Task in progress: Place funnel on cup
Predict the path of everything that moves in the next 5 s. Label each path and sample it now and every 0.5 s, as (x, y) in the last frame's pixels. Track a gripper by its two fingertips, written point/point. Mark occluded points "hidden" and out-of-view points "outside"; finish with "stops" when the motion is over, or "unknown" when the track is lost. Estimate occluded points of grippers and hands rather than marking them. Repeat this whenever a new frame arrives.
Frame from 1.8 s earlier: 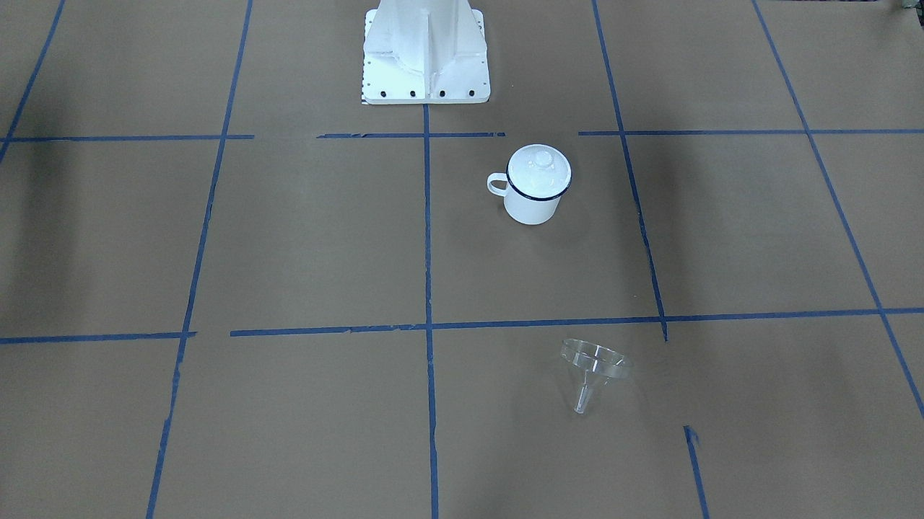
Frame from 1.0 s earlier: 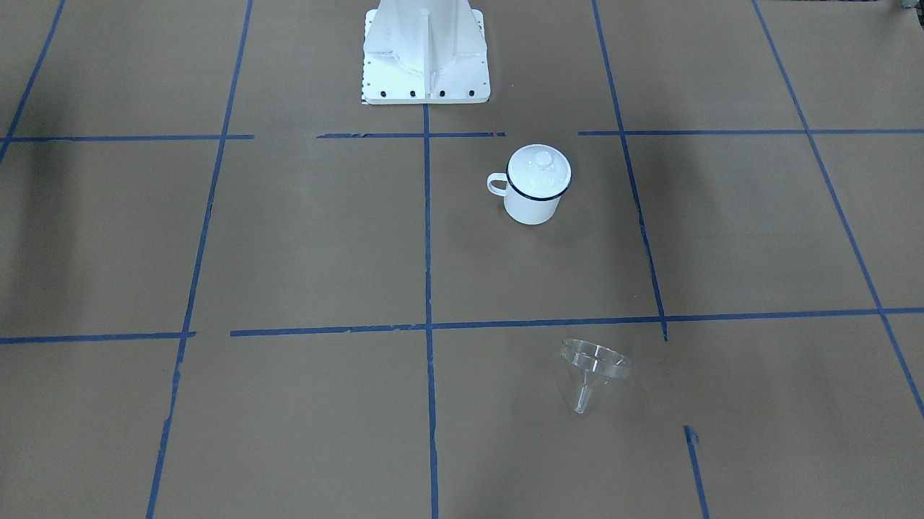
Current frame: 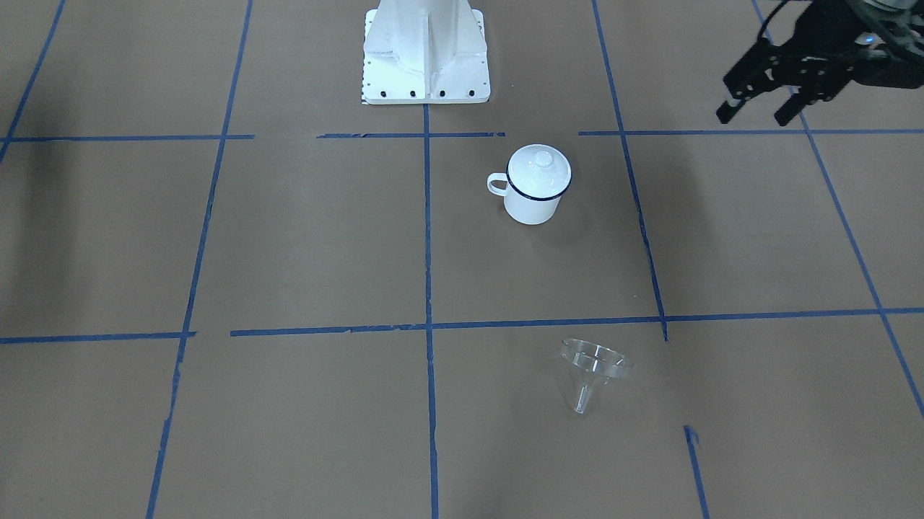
white round lid: (539, 169) (539, 169) (539, 169) (539, 169) (539, 169) (539, 169) (539, 169) (543, 169) (569, 169) (595, 169) (617, 174)
robot's left gripper: (778, 124)/(724, 121) (657, 110)/(603, 110) (594, 123)/(538, 129) (566, 141)/(513, 147) (564, 151)/(515, 156) (561, 156)/(519, 161) (559, 159)/(522, 164) (555, 160)/(525, 164) (551, 156)/(532, 159) (600, 148)/(578, 149) (633, 164)/(612, 165)

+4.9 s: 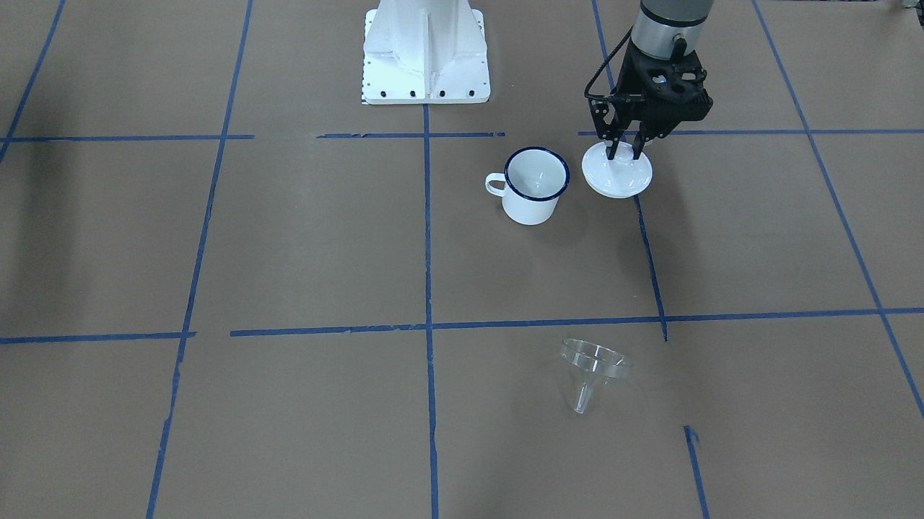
white round lid: (616, 169) (619, 200) (621, 226) (621, 234) (621, 238) hidden hidden hidden hidden hidden hidden
clear plastic funnel: (592, 371) (592, 371) (592, 371) (592, 371) (592, 371) (592, 371) (592, 371) (592, 371) (592, 371) (597, 361) (603, 347)
robot's left gripper: (631, 158)/(610, 158) (631, 202)/(612, 202) (634, 218)/(615, 219) (634, 226)/(615, 227) (646, 221)/(604, 223) (635, 210)/(584, 215) (625, 238)/(581, 256) (611, 315)/(585, 344) (600, 342)/(576, 372) (591, 364)/(579, 380) (585, 369)/(584, 371)

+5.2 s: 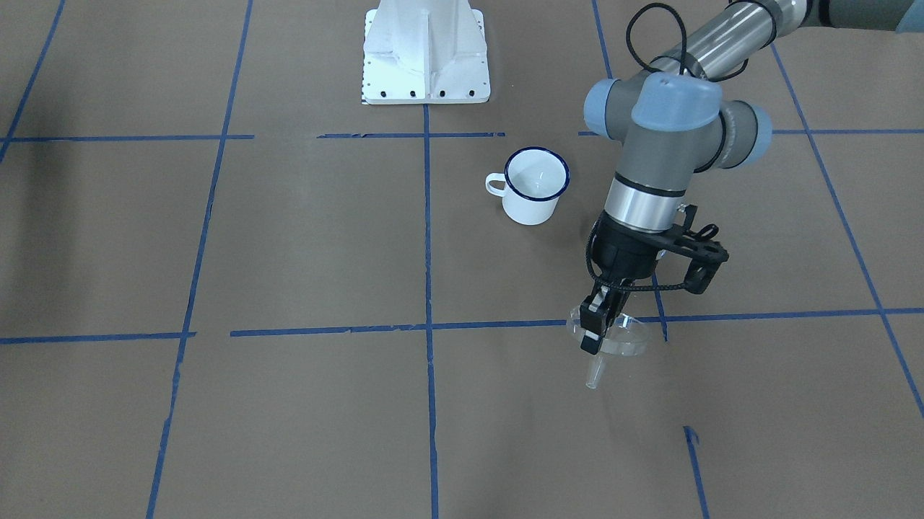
clear plastic funnel: (606, 342) (612, 243) (617, 144) (582, 128) (561, 141) (545, 161) (539, 169) stops
robot's left gripper: (590, 349)/(589, 351) (617, 233)/(615, 234) (590, 144)/(587, 145) (545, 127)/(542, 128) (528, 146)/(525, 147) (527, 158)/(510, 163) (540, 147)/(492, 159) (584, 146)/(525, 155) (759, 176)/(690, 177) outside/(910, 206) outside

